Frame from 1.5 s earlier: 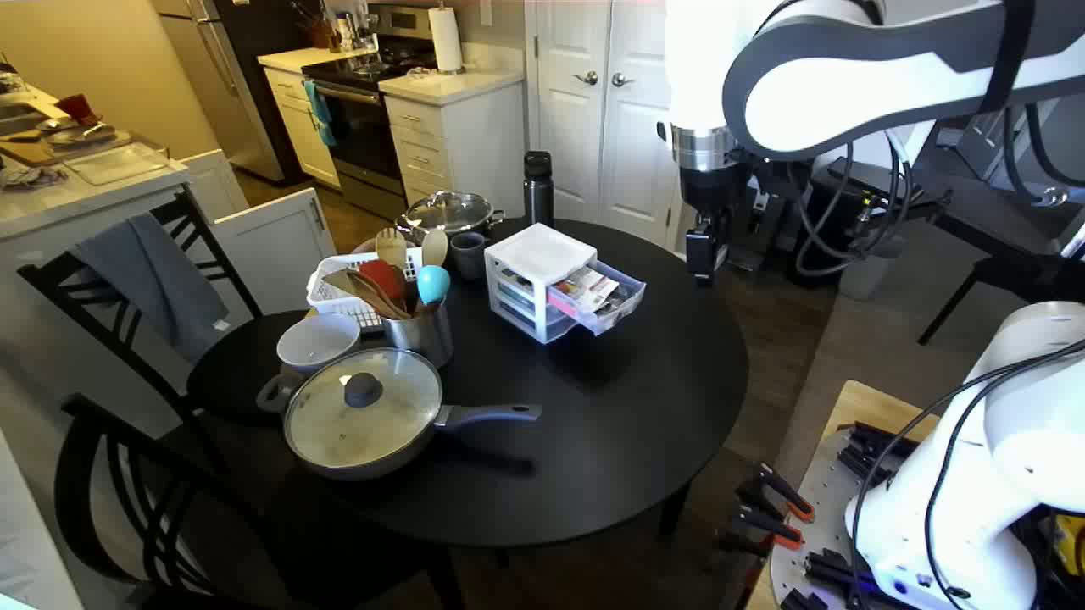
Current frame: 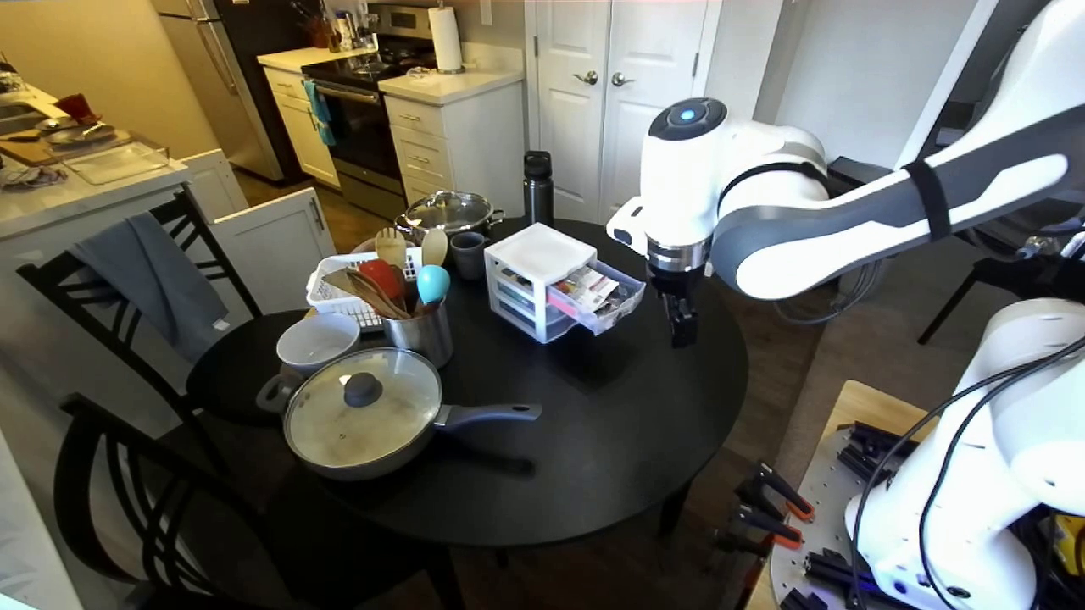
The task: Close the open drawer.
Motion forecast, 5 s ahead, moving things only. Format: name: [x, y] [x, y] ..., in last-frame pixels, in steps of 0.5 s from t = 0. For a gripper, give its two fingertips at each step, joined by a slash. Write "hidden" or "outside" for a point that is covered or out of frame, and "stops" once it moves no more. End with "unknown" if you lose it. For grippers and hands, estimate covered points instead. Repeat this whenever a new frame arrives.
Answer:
translucent plastic drawer: [595, 295] [595, 295] [595, 295] [595, 295] [590, 293] [576, 287] [560, 279] [552, 275] [546, 271] stops
gripper: [664, 298]/[678, 343] [652, 314]/[677, 351] [667, 314]/[682, 334] [671, 318]/[672, 320] [650, 315]/[651, 317] [628, 305]/[629, 307] [622, 301]/[622, 303] [604, 293]/[604, 295] [595, 289]/[596, 290] [587, 281]/[587, 283] [584, 279]/[585, 281]

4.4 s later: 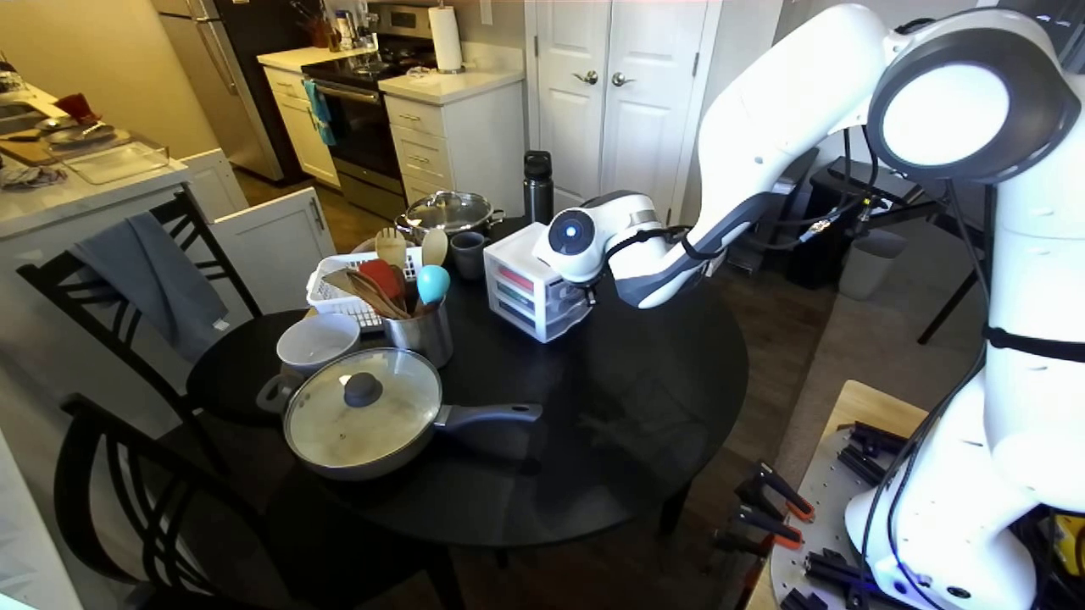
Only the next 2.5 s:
gripper: [588, 282]/[589, 284] [584, 278]/[585, 280] [577, 289]/[577, 291] [591, 281]/[592, 282] [625, 257]/[625, 259] [631, 245]/[631, 248]

